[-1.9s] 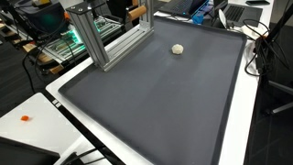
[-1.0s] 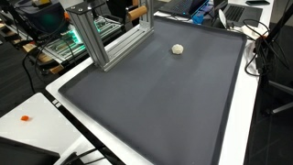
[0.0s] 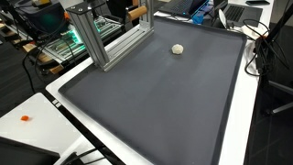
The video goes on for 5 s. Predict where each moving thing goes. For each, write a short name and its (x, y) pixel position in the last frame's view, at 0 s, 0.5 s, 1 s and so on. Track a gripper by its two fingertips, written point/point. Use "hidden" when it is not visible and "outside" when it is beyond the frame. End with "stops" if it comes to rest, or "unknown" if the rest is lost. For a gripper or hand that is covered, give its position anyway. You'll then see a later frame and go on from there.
wooden hand roller: (136, 10) (136, 10) (136, 10) (136, 10) (136, 10) (136, 10) (136, 10) (137, 10) (137, 9) (138, 9) (143, 8)

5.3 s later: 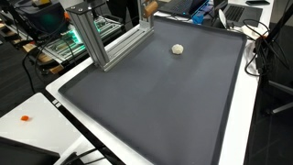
wooden hand roller: (149, 7) (168, 8) (174, 11) (176, 15) (179, 24) (181, 33) (180, 39) (177, 40) (174, 40) (175, 40) (180, 41)
black robot gripper: outside outside outside outside outside (179, 17)/(181, 12) (178, 23)/(181, 18) (175, 24)/(179, 19) (172, 24)/(176, 20) (173, 24)/(177, 20) (178, 25)/(181, 21)

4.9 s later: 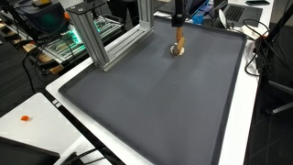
wooden hand roller: (179, 41) (181, 42) (177, 41) (172, 41) (173, 41) (174, 41) (176, 42) (177, 42) (176, 41) stops
black robot gripper: (177, 25)/(180, 20) (179, 26)/(181, 22) (175, 26)/(179, 21) (170, 26)/(175, 21) stops

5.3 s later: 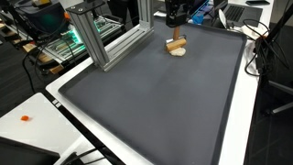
wooden hand roller: (176, 41) (179, 43) (180, 45) (181, 45) (180, 45) (180, 44) (178, 40) (176, 38) (178, 38) (179, 39) (180, 40)
black robot gripper: (170, 25)/(183, 21) (172, 27)/(186, 23) (174, 29)/(188, 25) (174, 29)/(188, 26) (174, 29)/(188, 25) (173, 28)/(188, 25) (173, 25)/(187, 22) (172, 24)/(185, 20) (174, 24)/(185, 20) (179, 25)/(183, 20) (183, 26)/(182, 21)

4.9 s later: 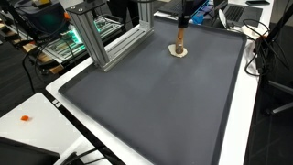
wooden hand roller: (180, 40) (179, 41) (178, 41) (180, 41) (183, 40) (185, 40) (187, 39) (190, 35) (182, 25) (169, 17) (163, 15)
black robot gripper: (183, 26)/(182, 21) (183, 26)/(180, 21) (183, 27)/(178, 22) (184, 26)/(179, 21) (187, 24)/(181, 20) (188, 24)/(184, 20) (189, 24)/(186, 19) (191, 18)/(190, 13) outside outside outside

